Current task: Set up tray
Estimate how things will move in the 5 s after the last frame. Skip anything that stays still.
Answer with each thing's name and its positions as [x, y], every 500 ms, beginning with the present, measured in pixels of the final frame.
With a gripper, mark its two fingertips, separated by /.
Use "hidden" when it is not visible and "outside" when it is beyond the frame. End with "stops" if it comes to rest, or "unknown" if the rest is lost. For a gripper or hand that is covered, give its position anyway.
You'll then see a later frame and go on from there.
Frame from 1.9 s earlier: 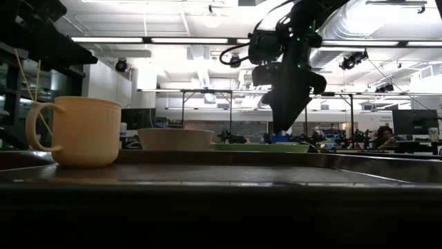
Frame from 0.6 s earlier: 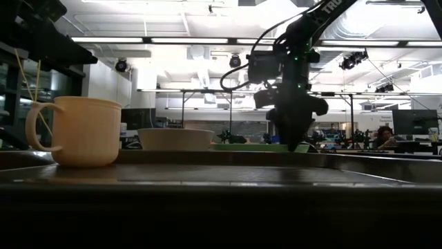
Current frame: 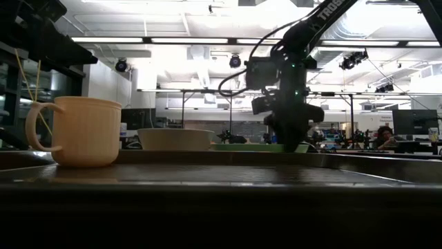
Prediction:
green plate: [259, 149] [259, 149] [259, 149] [260, 149] [260, 149] [262, 147] [261, 143] [260, 141] [258, 138] [259, 134] [262, 126]
robot's right gripper: [288, 158]/[282, 157] [287, 157]/[283, 157] [285, 157]/[284, 157] [284, 156]/[284, 156] [285, 157]/[285, 157] [282, 151]/[282, 151] [279, 144]/[279, 144] [276, 137]/[276, 137] [272, 132]/[272, 132] [273, 132]/[273, 132] [273, 123]/[273, 123]

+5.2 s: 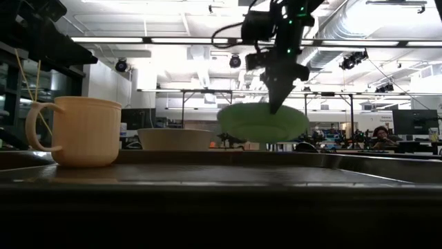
green plate: [263, 123] [264, 117] [266, 110] [263, 100] [254, 83] [245, 66] [242, 59] [240, 50] [240, 47] stops
robot's right gripper: [273, 113]/[273, 113] [277, 99]/[277, 99] [277, 99]/[277, 99] [276, 97]/[276, 97] [268, 78]/[268, 78] [261, 51]/[261, 51] [263, 51]/[263, 51] [265, 42]/[265, 42] [274, 25]/[274, 25] [277, 33]/[277, 33] [276, 32]/[276, 32]

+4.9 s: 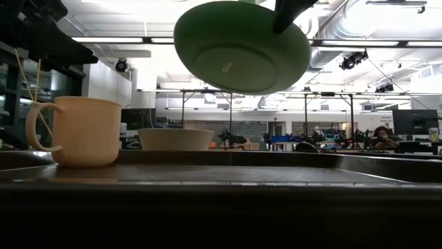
green plate: [242, 48] [233, 39] [204, 28] [210, 29] [215, 29] [218, 34] [213, 54] [203, 58] [192, 62] [181, 66] [170, 72]
robot's left gripper: [96, 60]/[90, 53] [96, 60]/[89, 54] [96, 60]/[89, 54] [95, 61]/[89, 54] [95, 62]/[89, 55] [95, 63]/[88, 57] [94, 65]/[87, 59] [92, 69]/[85, 64] stops
robot's right gripper: [277, 33]/[277, 33] [273, 23]/[273, 23] [251, 6]/[251, 6] [257, 3]/[257, 3] outside outside outside outside outside [241, 15]/[241, 15] [222, 22]/[222, 22]

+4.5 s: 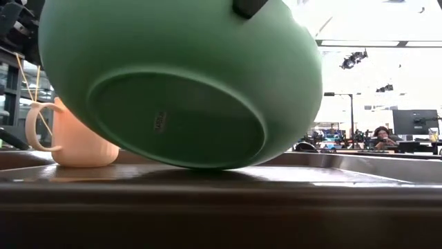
green plate: [181, 66] [170, 72] [158, 77] [154, 89] [150, 101] [142, 118] [134, 139] [131, 149] stops
robot's right gripper: [241, 15]/[241, 15] [222, 22]/[222, 22] [217, 43]/[217, 43] [219, 79]/[219, 79] [216, 77]/[216, 77] [208, 110]/[208, 110] [208, 124]/[205, 127] [213, 119]/[204, 128] [208, 87]/[200, 99] [198, 14]/[193, 29] [190, 11]/[190, 18]

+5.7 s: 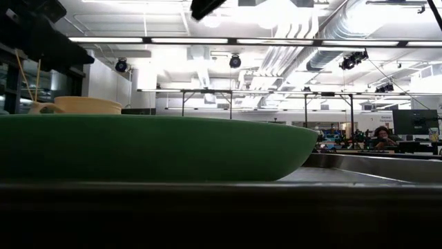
robot's left gripper: [92, 60]/[84, 52] [97, 56]/[88, 48] [101, 61]/[92, 54] [101, 61]/[92, 54] [107, 53]/[100, 48] [125, 56]/[118, 57] [141, 77]/[133, 81] [141, 91]/[141, 90] [146, 109]/[148, 107] [147, 125]/[151, 124] [145, 126]/[149, 124]
robot's right gripper: [197, 11]/[198, 14] outside outside outside outside outside outside outside outside outside outside

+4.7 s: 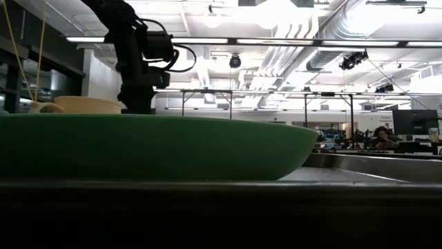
robot's left gripper: [146, 125]/[150, 124] [144, 126]/[149, 125] [146, 140]/[151, 139] [148, 147]/[152, 147] [156, 146]/[157, 145] stops

